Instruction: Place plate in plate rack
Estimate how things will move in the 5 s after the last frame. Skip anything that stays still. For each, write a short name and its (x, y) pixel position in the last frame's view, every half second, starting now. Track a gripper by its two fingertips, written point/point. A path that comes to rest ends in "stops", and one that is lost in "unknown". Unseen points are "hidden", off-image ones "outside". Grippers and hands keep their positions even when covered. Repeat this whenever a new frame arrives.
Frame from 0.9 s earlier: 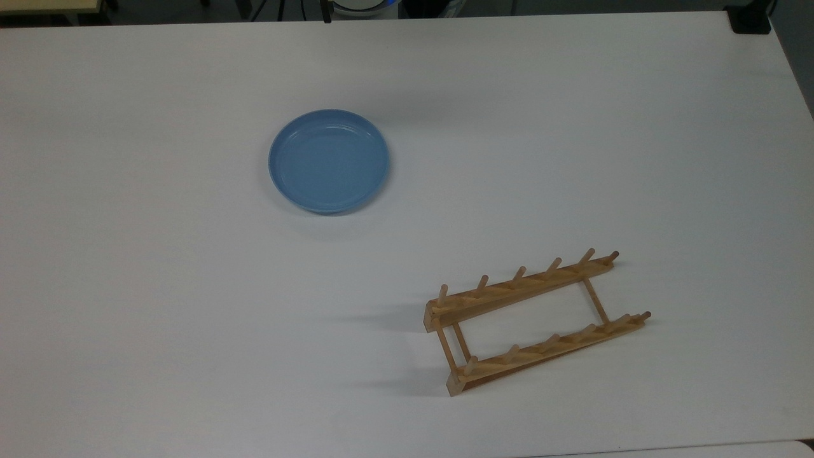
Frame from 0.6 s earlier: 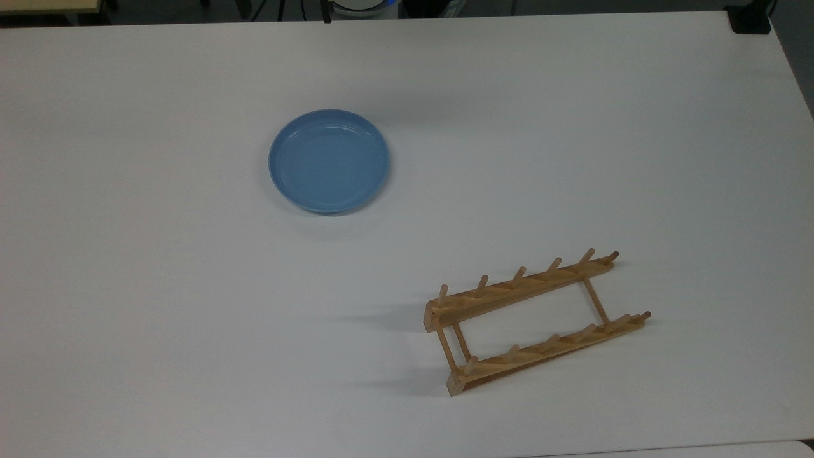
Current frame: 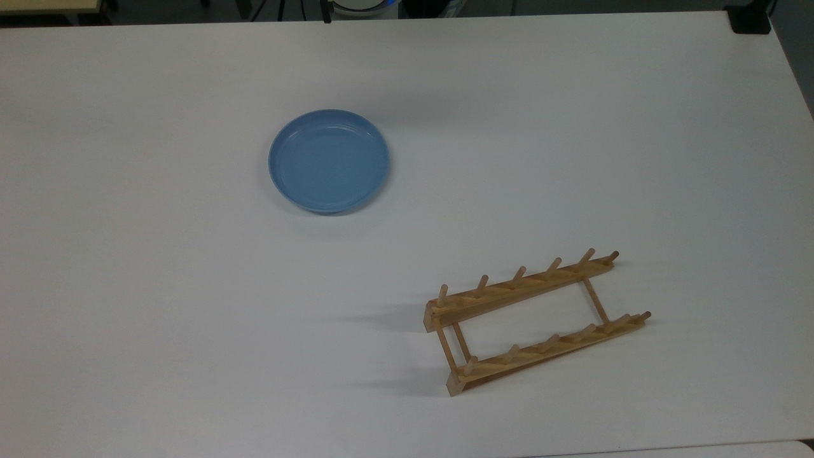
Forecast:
blue plate: (328, 162) (328, 162) (328, 162) (328, 162) (328, 162) (322, 163) (327, 173) (330, 177) (323, 177) (335, 179) (372, 187)
gripper: (252, 16)/(325, 20) (247, 25)/(322, 24) (226, 41)/(296, 36) (238, 116)/(297, 108) (241, 160)/(296, 152) (253, 180)/(287, 176) (269, 180)/(277, 180) (272, 175)/(277, 175) (262, 168)/(266, 168) (260, 158)/(264, 158) (296, 130)/(301, 132)

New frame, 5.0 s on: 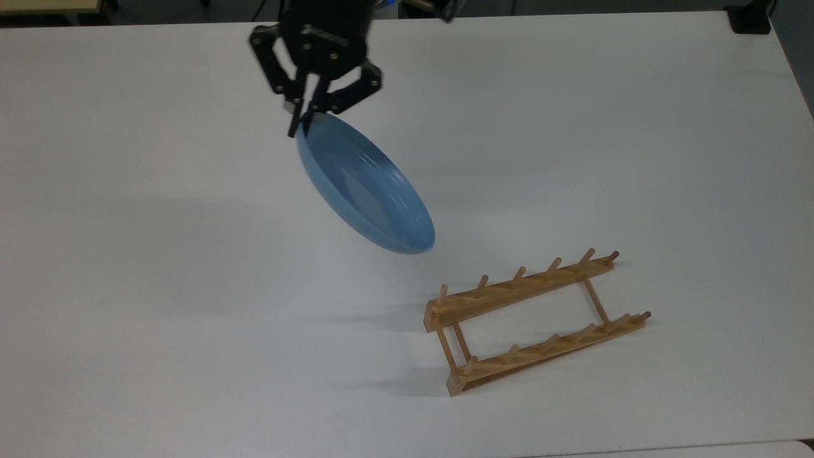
blue plate: (365, 183) (446, 231) (471, 270) (479, 305) (484, 314) (484, 319) (473, 314) (467, 310) stops
gripper: (292, 131)/(297, 133) (389, 158)/(394, 161) (413, 194)/(417, 197) (426, 237)/(430, 240) (438, 248)/(442, 251) (440, 254)/(447, 260) (418, 229)/(467, 272) (399, 160)/(457, 210) (399, 97)/(458, 138) (360, 42)/(419, 78) (330, 24)/(398, 43)

